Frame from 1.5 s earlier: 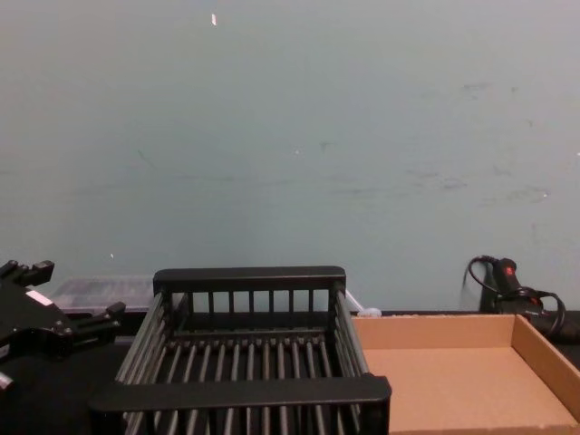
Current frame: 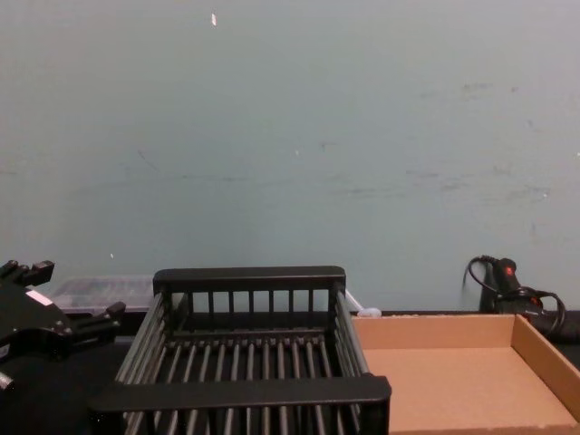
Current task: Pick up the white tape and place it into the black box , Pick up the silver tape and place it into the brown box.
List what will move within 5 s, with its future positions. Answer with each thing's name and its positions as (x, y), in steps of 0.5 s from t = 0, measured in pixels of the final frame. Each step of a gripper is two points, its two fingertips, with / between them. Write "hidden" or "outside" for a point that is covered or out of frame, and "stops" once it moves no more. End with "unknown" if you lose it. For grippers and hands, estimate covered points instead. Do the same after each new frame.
white tape roll: hidden (573, 414) (513, 381) (437, 340) (362, 299) (318, 290) (312, 292) (301, 349) (294, 391) stops
right gripper: outside outside outside outside (366, 263)/(374, 255) (337, 261)/(345, 253) (330, 261)/(339, 252) (319, 267)/(348, 246) (310, 273)/(357, 241) (320, 273)/(375, 236) (386, 286)/(439, 245)

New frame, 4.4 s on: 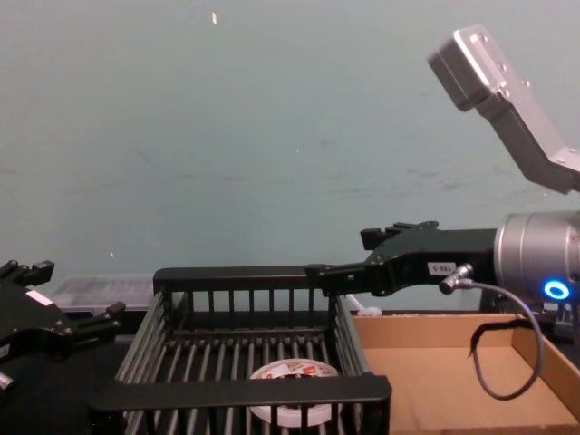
right gripper: (308, 275)/(363, 238) (367, 266)/(421, 228) (463, 366)/(507, 311) (471, 433)/(513, 408) outside outside outside outside outside outside outside

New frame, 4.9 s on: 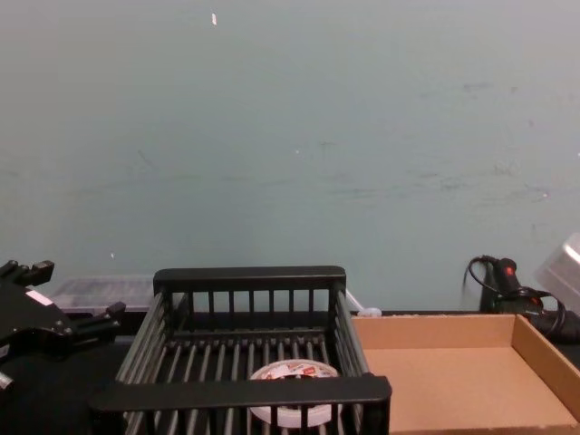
silver tape roll: hidden hidden (462, 433) (477, 378) (483, 356) (485, 382) (485, 401) stops
right gripper: outside outside (462, 433)/(474, 422) (478, 362)/(491, 351) (486, 338)/(501, 329) (483, 337)/(505, 325) (473, 342)/(513, 321) (463, 346)/(523, 317) (496, 310)/(554, 273) (525, 327)/(578, 295) (530, 330)/(578, 299)

